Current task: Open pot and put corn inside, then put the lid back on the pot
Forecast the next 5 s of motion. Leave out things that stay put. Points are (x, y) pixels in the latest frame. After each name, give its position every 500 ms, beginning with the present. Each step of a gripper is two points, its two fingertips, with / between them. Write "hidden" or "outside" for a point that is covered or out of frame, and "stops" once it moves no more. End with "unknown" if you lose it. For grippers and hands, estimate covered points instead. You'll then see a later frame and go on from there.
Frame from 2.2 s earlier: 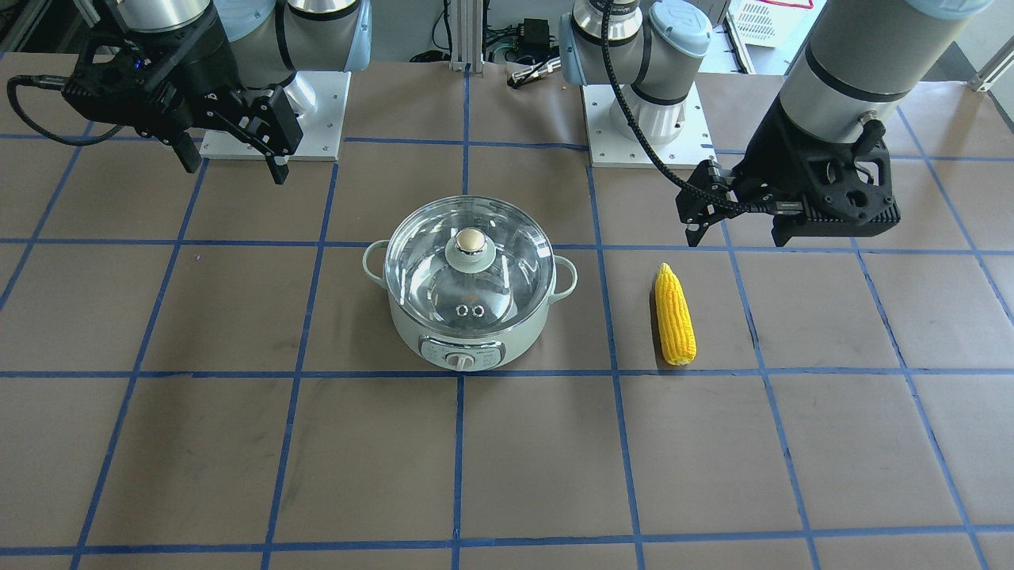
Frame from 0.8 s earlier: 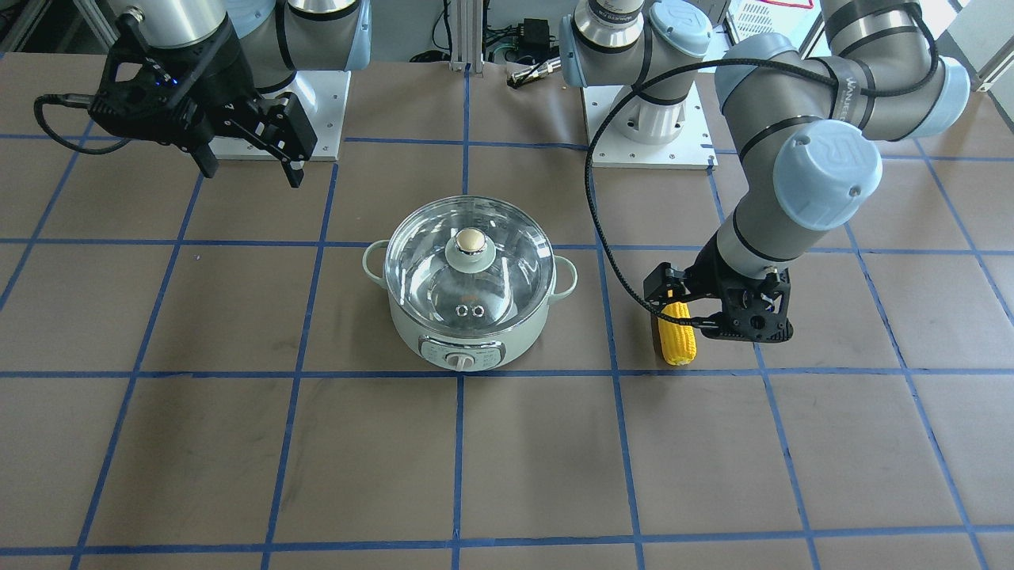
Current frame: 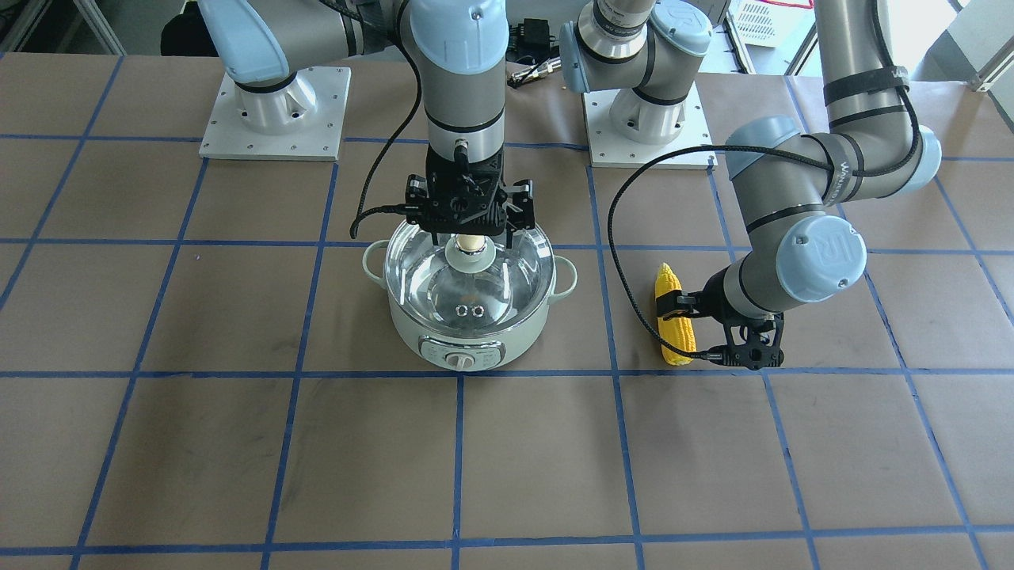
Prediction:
glass pot lid: (469, 261) (469, 261) (469, 261) (465, 262) (423, 253) (317, 227) (275, 215) (270, 211) stops
yellow corn cob: (675, 315) (675, 315) (676, 314) (690, 305) (699, 292) (699, 274) (621, 247) (547, 241) (519, 261) (492, 281) (474, 283)
robot's left gripper: (722, 315)/(667, 314) (703, 318)/(652, 317) (690, 320)/(655, 319) (691, 311)/(667, 311) (726, 295)/(705, 296) (733, 275)/(710, 278) (629, 249)/(605, 249) (543, 231)/(519, 229) (509, 257)/(486, 255) (499, 285)/(477, 284) (479, 282)/(458, 281)
robot's right gripper: (502, 253)/(435, 247) (497, 256)/(438, 249) (490, 258)/(446, 253) (482, 257)/(448, 254) (467, 246)/(431, 242) (340, 207)/(297, 202) (285, 188)/(240, 183) stops

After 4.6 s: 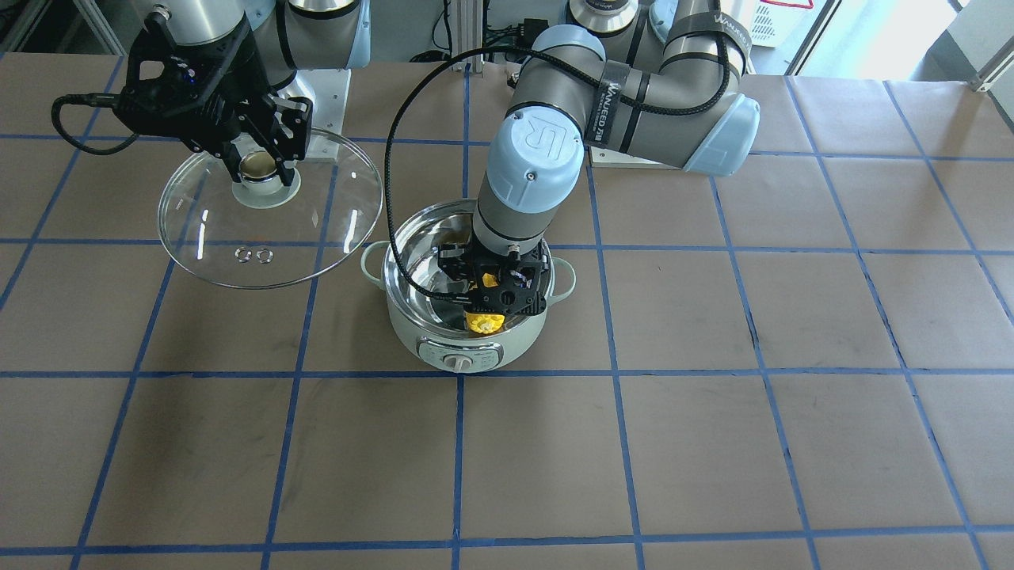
glass pot lid: (271, 207) (271, 207) (271, 207) (302, 215) (340, 223) (377, 232) (414, 244) (452, 255) (470, 262) stops
robot's left gripper: (495, 285)/(473, 285) (480, 282)/(458, 281) (481, 285)/(461, 284) (522, 279)/(464, 278) (579, 266)/(514, 268) (664, 272)/(594, 275) (713, 259)/(640, 264) (727, 250)/(651, 257) (727, 248)/(651, 254) stops
robot's right gripper: (285, 183)/(241, 178) (286, 183)/(242, 178) (285, 183)/(241, 178) (285, 183)/(241, 178) (291, 183)/(247, 179) (386, 208)/(346, 205) (469, 240)/(432, 237) (485, 253)/(450, 250) stops

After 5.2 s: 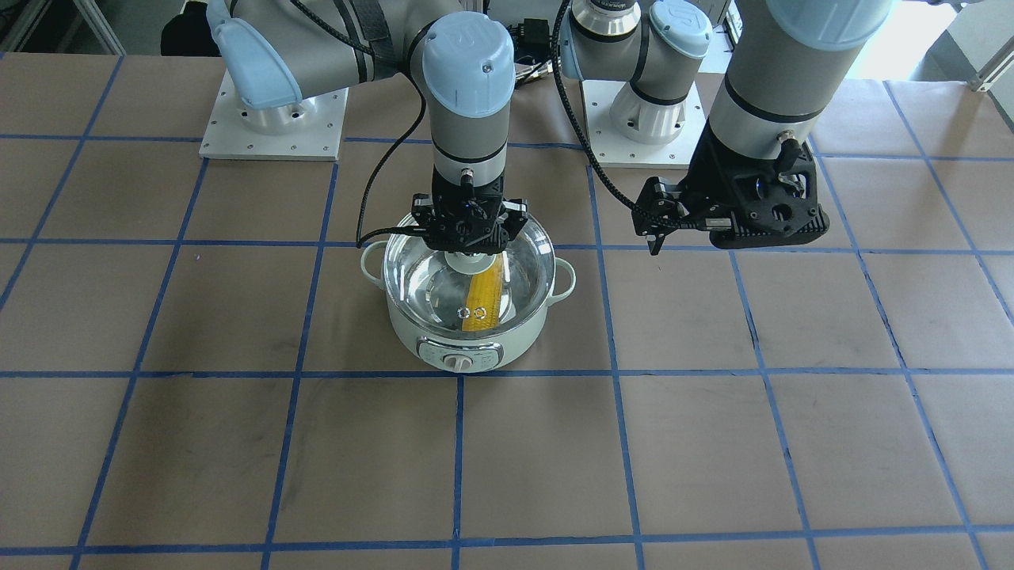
robot's right gripper: (485, 258)/(451, 255) (485, 258)/(451, 255) (484, 257)/(450, 254) (483, 257)/(449, 255) (483, 257)/(449, 254) (483, 258)/(449, 255) (483, 259)/(449, 257) (483, 259)/(449, 256) (490, 257)/(441, 254) (495, 243)/(434, 239) (436, 206)/(360, 199)

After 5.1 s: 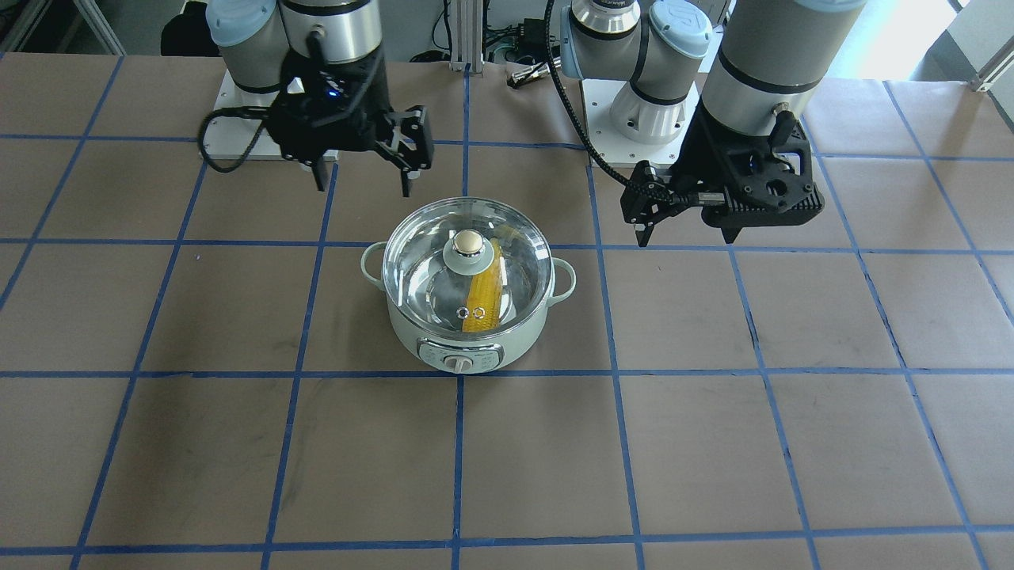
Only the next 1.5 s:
robot's right gripper: (409, 201)/(331, 193) (267, 182)/(180, 166) (259, 179)/(173, 163) (258, 179)/(171, 164)

